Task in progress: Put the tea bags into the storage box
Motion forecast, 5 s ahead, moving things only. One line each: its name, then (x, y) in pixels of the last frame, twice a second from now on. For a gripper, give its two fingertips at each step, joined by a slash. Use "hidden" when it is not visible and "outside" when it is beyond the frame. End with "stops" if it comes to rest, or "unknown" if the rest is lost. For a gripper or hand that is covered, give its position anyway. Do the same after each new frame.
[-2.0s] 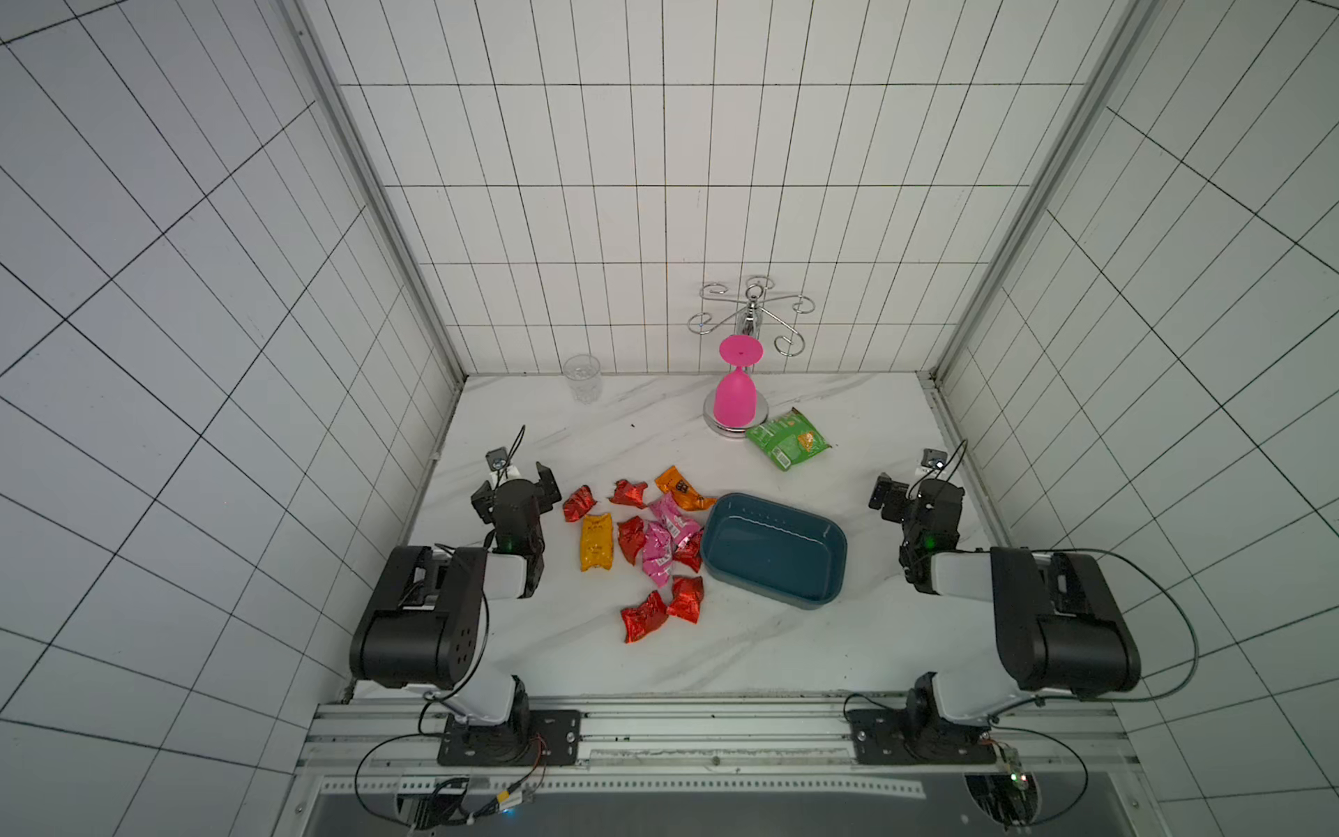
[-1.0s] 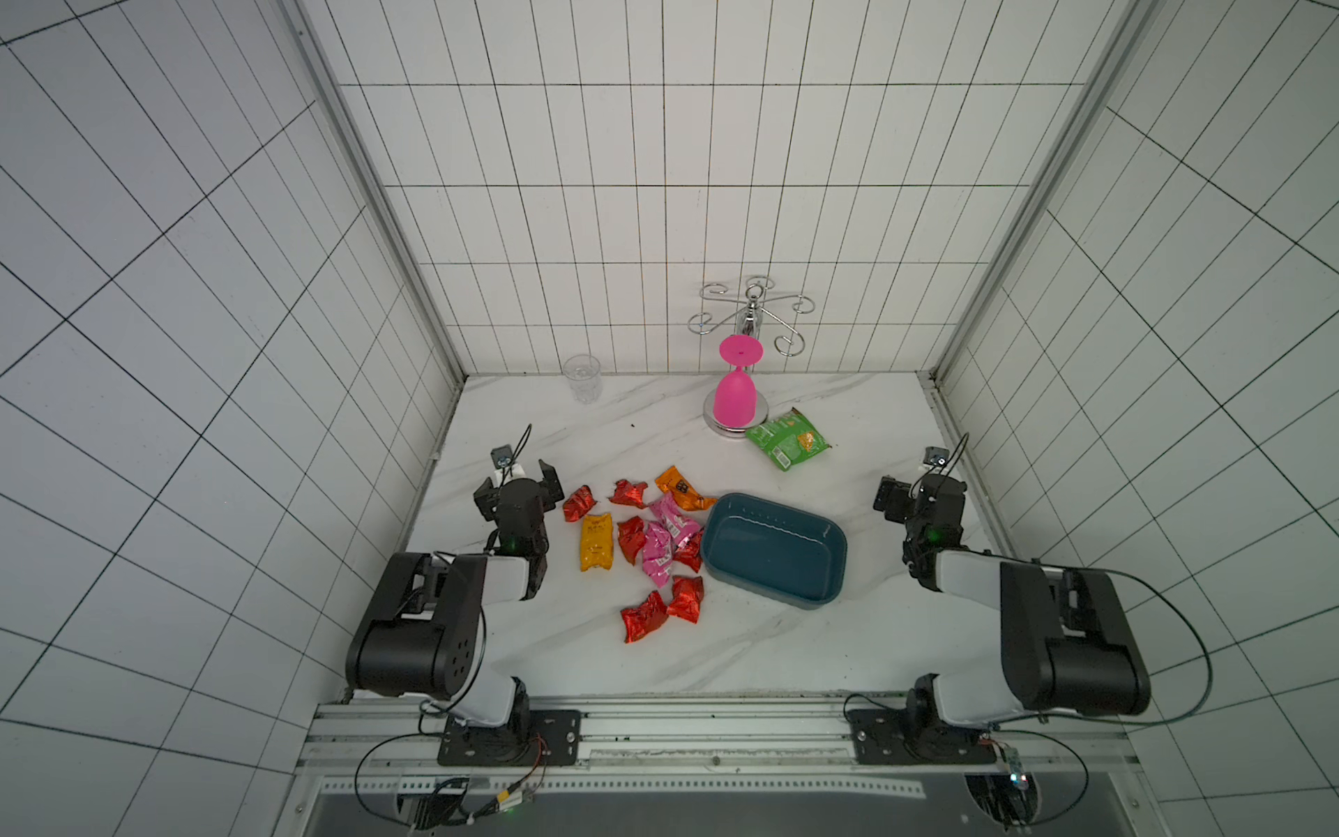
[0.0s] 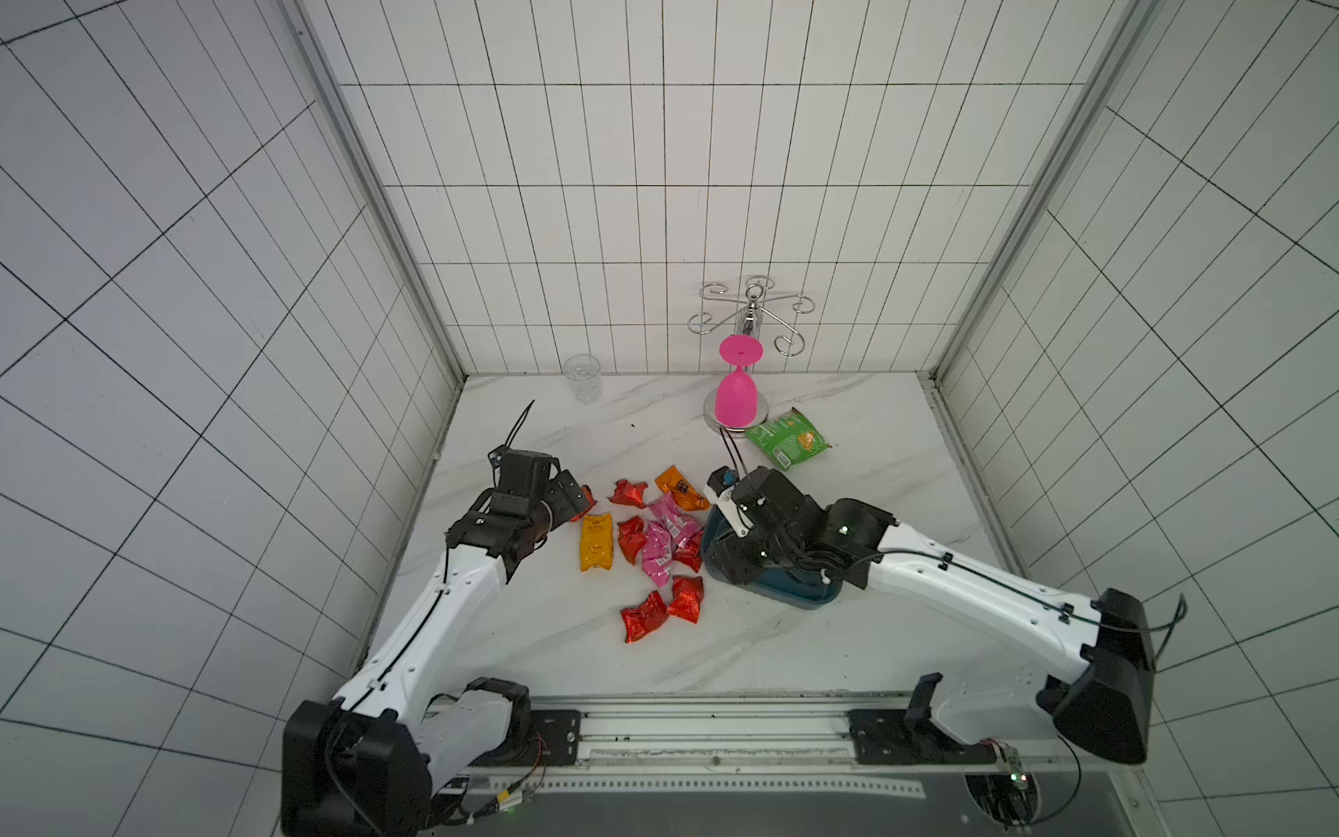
red tea bag: (686, 598) (688, 599) (694, 602) (699, 601) (702, 583) (728, 561) hidden hidden (743, 555) hidden (743, 555)
red tea bag: (644, 615) (644, 615) (644, 615) (644, 615) (644, 615) (644, 615) (644, 615) (647, 617) (650, 619) (658, 612) (711, 548)
robot's left gripper: (530, 518)/(574, 488) (523, 536)/(568, 506) (514, 561)/(559, 526) (517, 564)/(561, 528) (524, 550)/(568, 517) (544, 550)/(586, 518) (540, 549)/(579, 513) (525, 566)/(562, 525) (520, 560)/(558, 520) (514, 561)/(553, 521) (557, 533)/(598, 503)
robot's right gripper: (710, 555)/(734, 541) (677, 596)/(699, 575) (673, 602)/(697, 576) (684, 591)/(686, 589) (701, 541)/(703, 540) (741, 519)/(748, 517) (692, 541)/(717, 522) (636, 607)/(655, 575) (636, 624)/(649, 595) (645, 604)/(646, 603) (702, 515)/(703, 514)

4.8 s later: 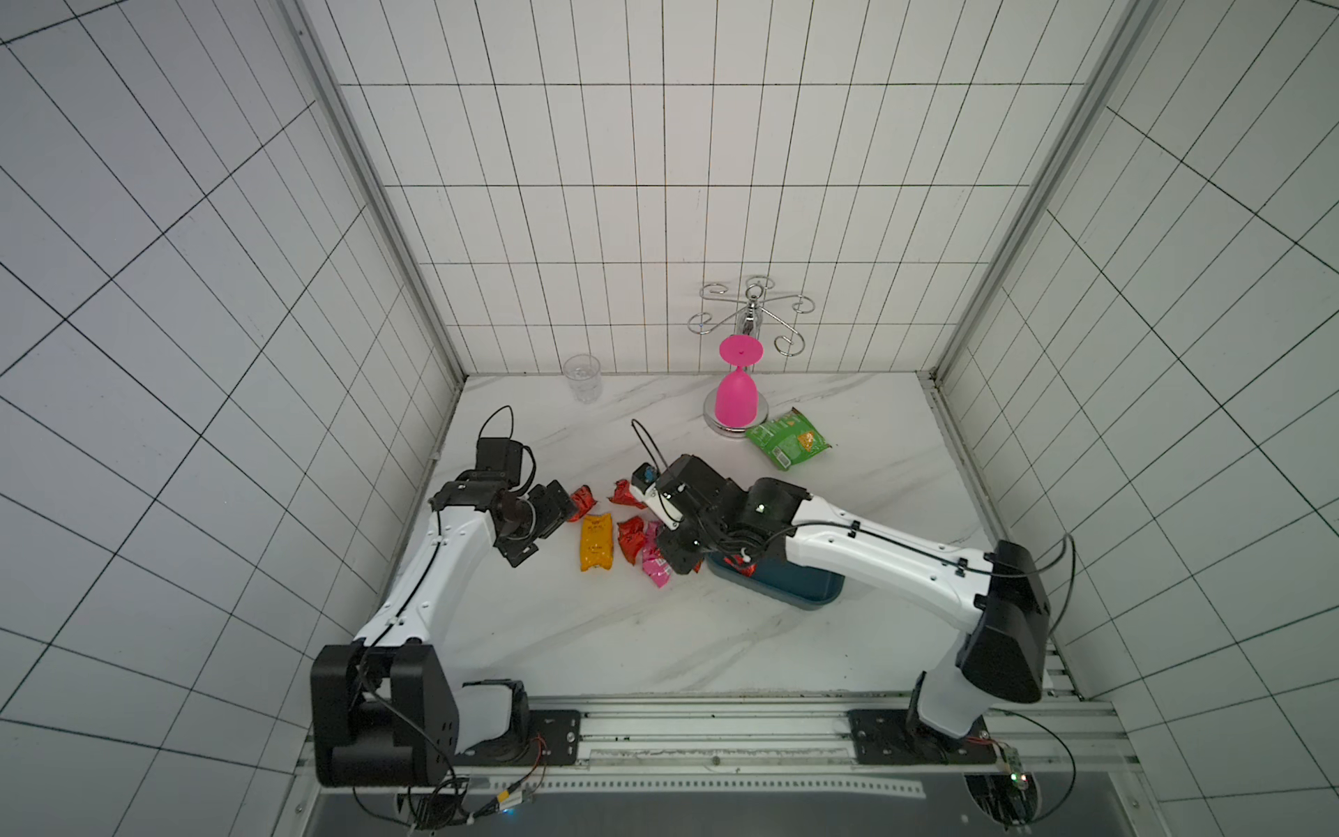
red tea bag: (686, 557) (761, 531) (749, 527) (743, 525) (743, 525) (743, 525) (743, 525) hidden (743, 525) stops
yellow tea bag: (596, 542) (596, 542) (596, 542) (596, 542) (597, 541) (596, 540) (632, 515) (708, 535) (768, 548) stops
robot's left gripper: (537, 546)/(575, 511) (576, 527)/(623, 507) (558, 556)/(608, 537) (563, 550)/(608, 539) (582, 547)/(614, 541) (591, 543)/(608, 539) (624, 506)/(645, 504) (729, 515)/(750, 521) (730, 523)/(762, 533) (607, 466)/(646, 461) (549, 489)/(588, 477)
robot's right gripper: (662, 538)/(663, 537) (751, 513)/(752, 513) (729, 519)/(751, 511) (752, 509)/(789, 500) (770, 520)/(807, 513) (773, 520)/(810, 512) (777, 512)/(813, 510) (807, 525)/(844, 531) (819, 526)/(855, 535) (806, 527)/(841, 535) (798, 519)/(833, 528)

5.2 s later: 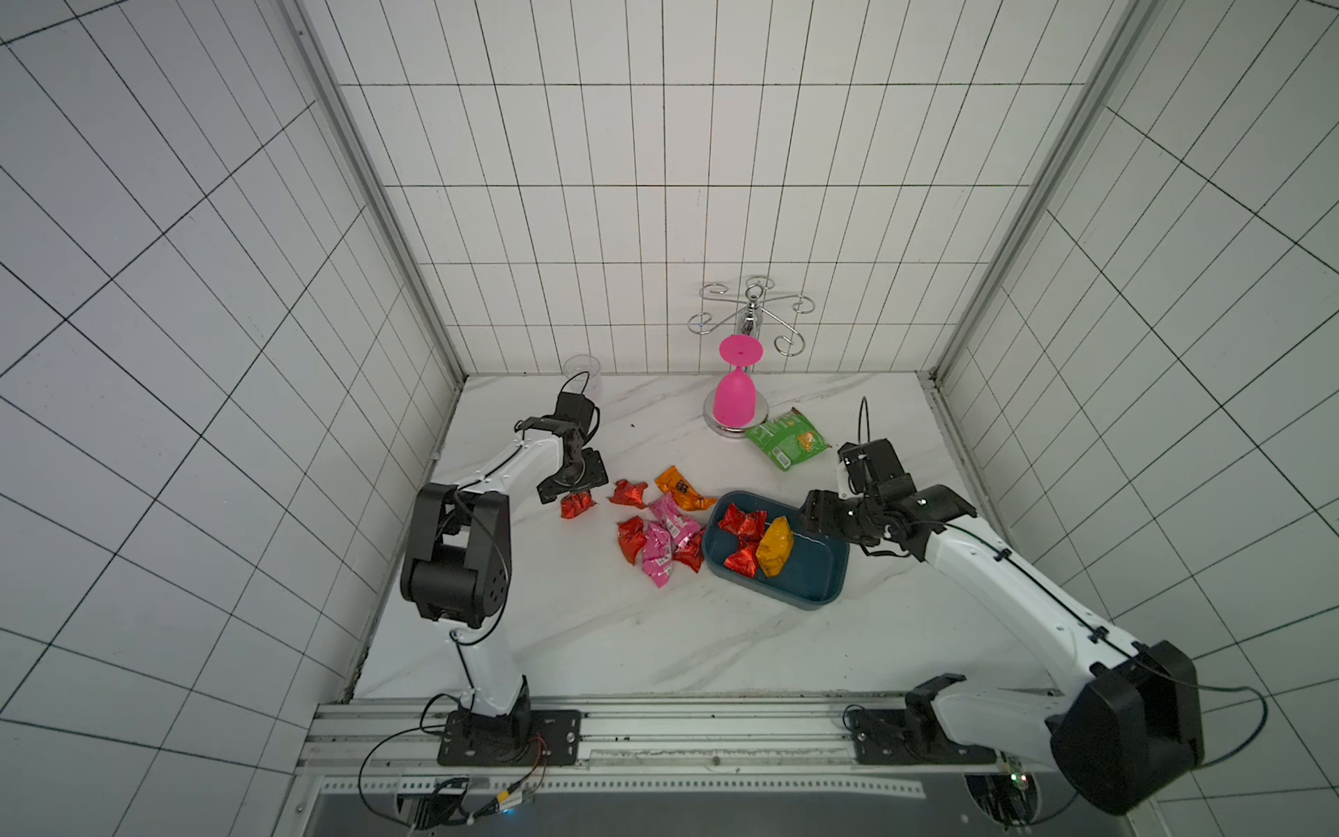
red tea bag: (578, 502) (586, 506) (588, 509) (626, 509) (709, 520) (728, 537) stops
red tea bag: (628, 494) (628, 494) (628, 494) hidden hidden hidden (628, 494) (628, 494) (630, 492) (639, 482) (706, 507)
robot's left gripper: (557, 494)/(594, 481) (569, 499)/(595, 490) (580, 503)/(590, 499) (598, 488)/(609, 485) (720, 496)/(736, 498) (724, 508)/(756, 515) (629, 460)/(663, 455) (599, 484)/(645, 480) (623, 494)/(648, 492) (625, 485)/(644, 483) (700, 495)/(723, 499)
robot's right gripper: (798, 516)/(833, 524) (805, 517)/(841, 524) (807, 520)/(843, 526) (805, 520)/(841, 526) (820, 520)/(855, 530) (830, 527)/(866, 539) (818, 529)/(853, 540) stops

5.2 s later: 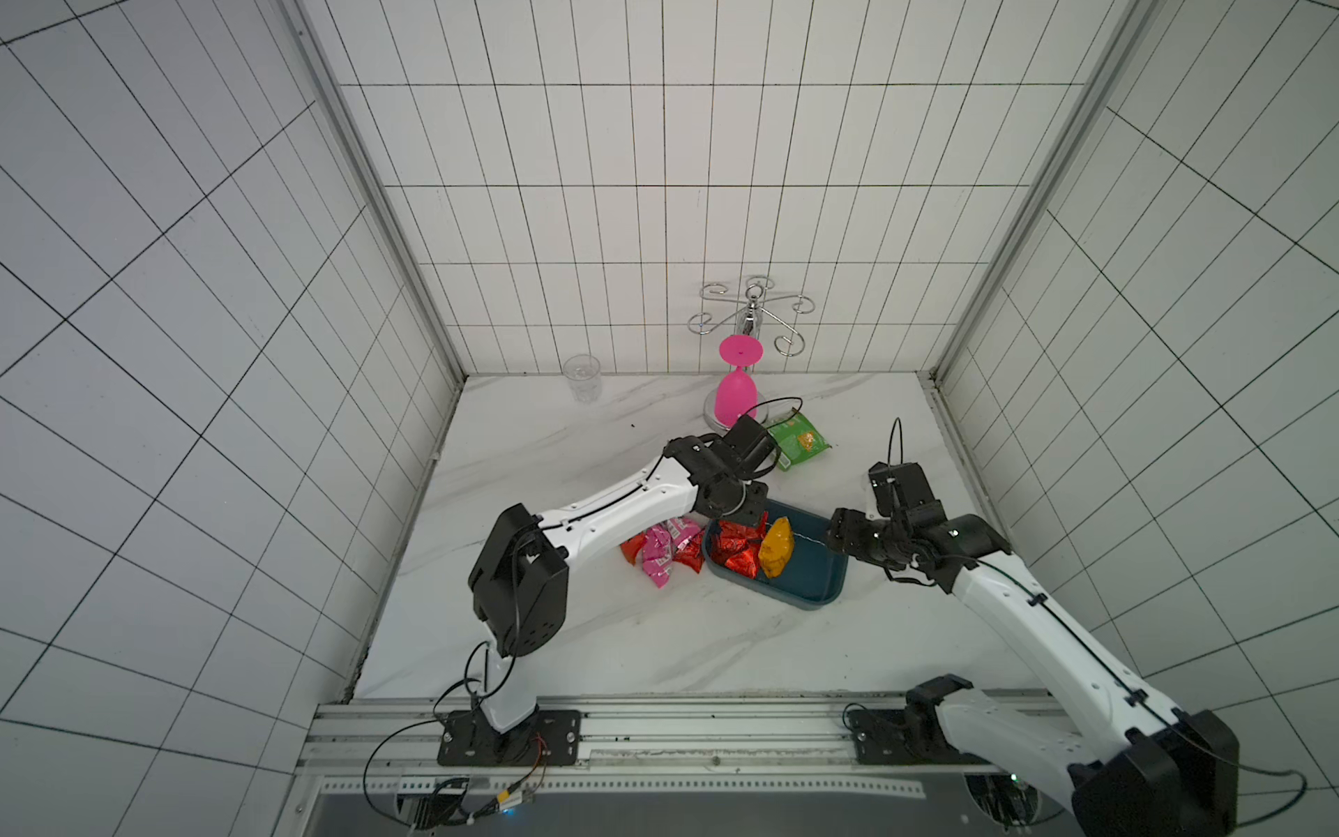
red tea bag: (632, 538) (632, 538) (632, 538) (632, 538) (632, 540) (641, 523) (670, 513) (731, 535) (736, 543) stops
robot's left gripper: (734, 506)/(757, 512) (741, 514)/(779, 526) (640, 469)/(684, 468) (608, 526)/(650, 527) (620, 533)/(650, 535) (625, 533)/(639, 534) (672, 489)/(687, 491) (728, 527)/(744, 532) (720, 514)/(755, 526) (634, 497)/(673, 502) (637, 529)/(676, 536)

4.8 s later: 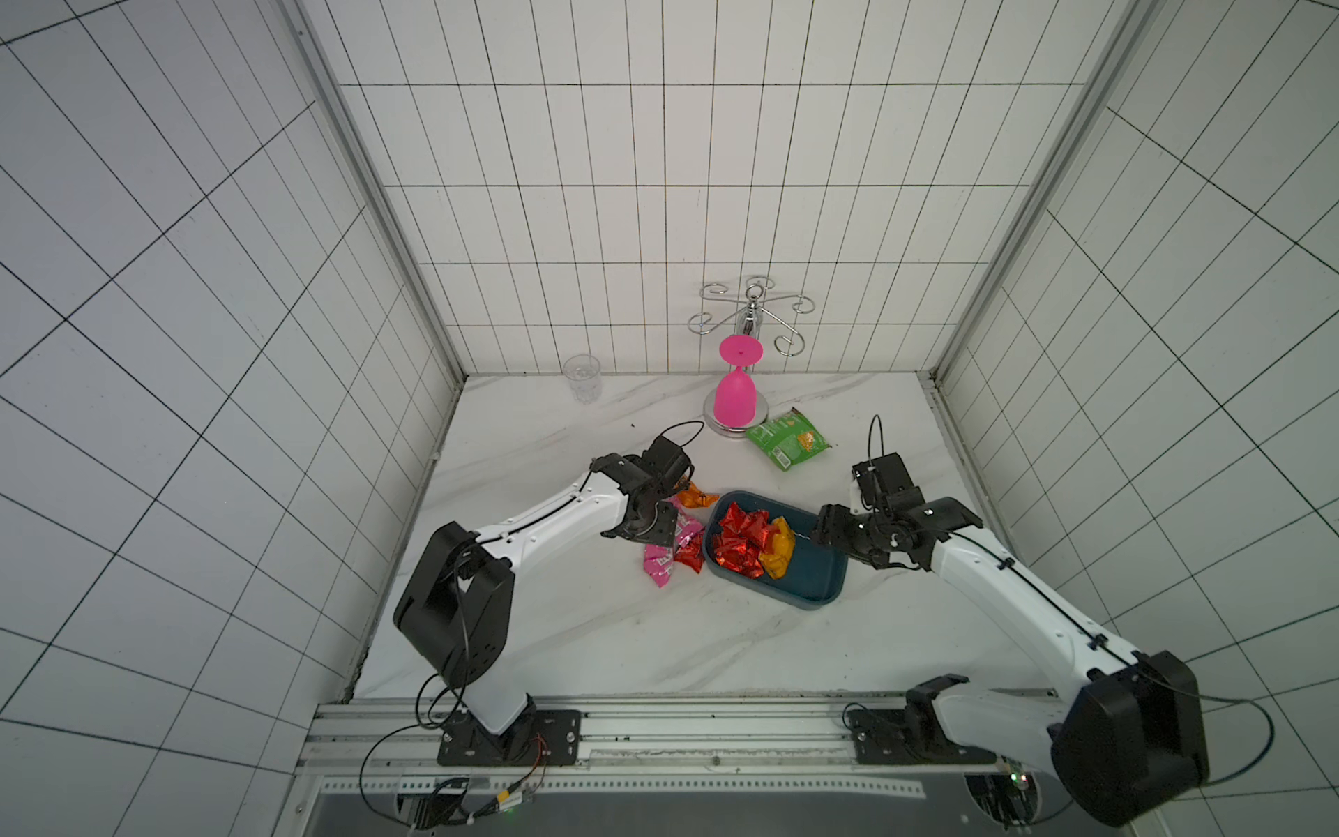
pink tea bag: (657, 555) (657, 555) (653, 555) (682, 522) (762, 540) (810, 569) stops
robot's left gripper: (623, 528)/(663, 534) (645, 550)/(680, 558) (653, 548)/(664, 551) (677, 506)/(689, 509) (776, 526)/(788, 531) (820, 561)/(837, 570) (751, 515)/(785, 525) (600, 497)/(634, 488) (563, 525)/(595, 510) (553, 535)/(586, 520) (554, 536)/(586, 520)
robot's right gripper: (809, 533)/(842, 545) (814, 527)/(846, 539) (816, 529)/(849, 541) (817, 532)/(850, 544) (842, 550)/(875, 568) (853, 567)/(887, 585) (832, 558)/(866, 570) (730, 511)/(760, 508) (662, 491)/(690, 483) (663, 517)/(689, 503) (673, 515)/(680, 511)

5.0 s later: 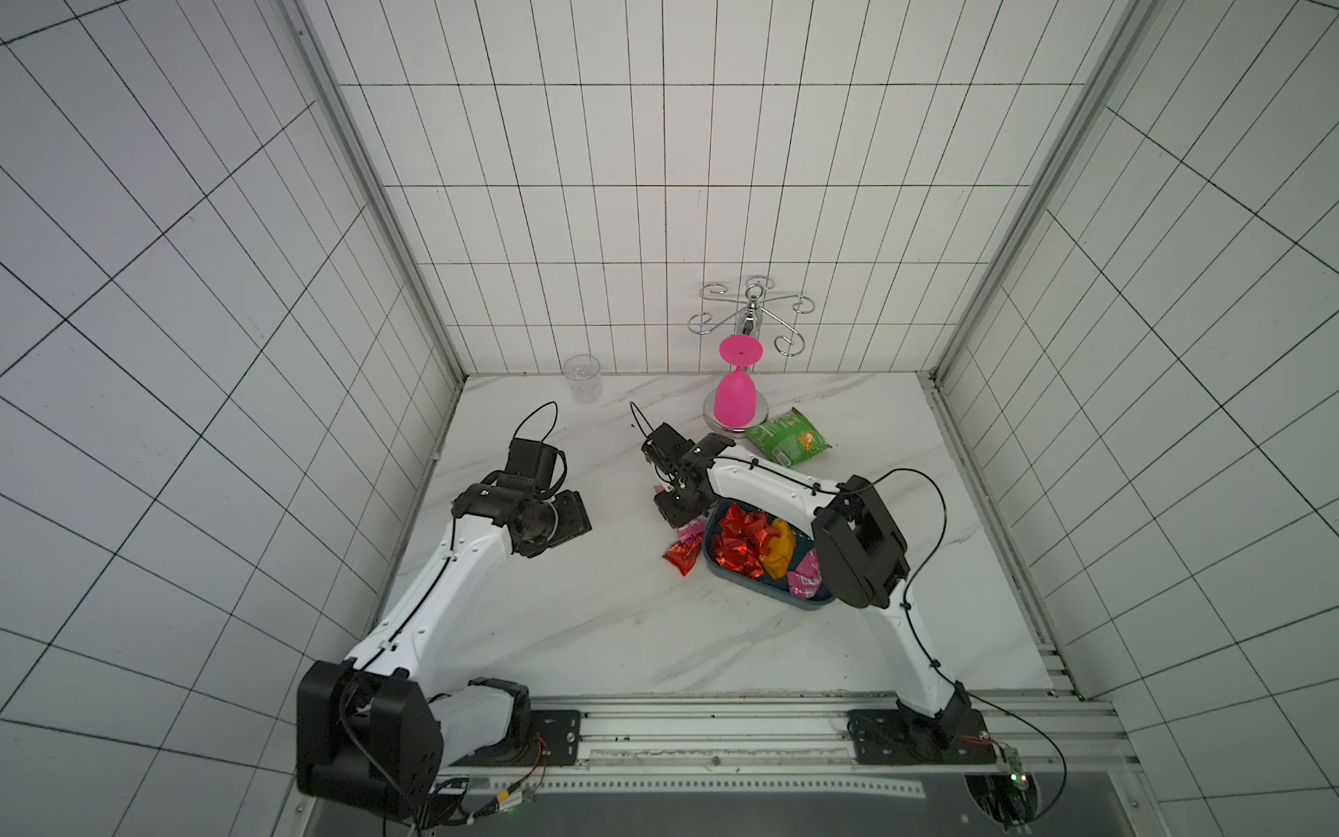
pink tea bag: (680, 515) (688, 479) (770, 514) (796, 539) (808, 551) stops
orange tea bag: hidden hidden (695, 479) (695, 479) (695, 479) (695, 479) (695, 479) (695, 483) (705, 479) (746, 477) (777, 515)
robot's left gripper: (554, 536)/(586, 520) (560, 538)/(591, 521) (587, 531)/(618, 517) (594, 519)/(625, 506) (594, 521)/(625, 507) (591, 538)/(622, 525) (581, 555)/(613, 543) (580, 558)/(613, 546) (577, 557)/(611, 546) (581, 544)/(614, 534) (610, 526)/(643, 520)
robot's right gripper: (674, 516)/(682, 511) (690, 483)/(696, 481) (790, 531)/(798, 530) (795, 550)/(819, 551) (784, 510)/(813, 509) (715, 477)/(744, 472) (685, 470)/(701, 466) (691, 475)/(694, 474) (687, 459)/(688, 459) (727, 436)/(728, 436) (796, 512)/(797, 512)

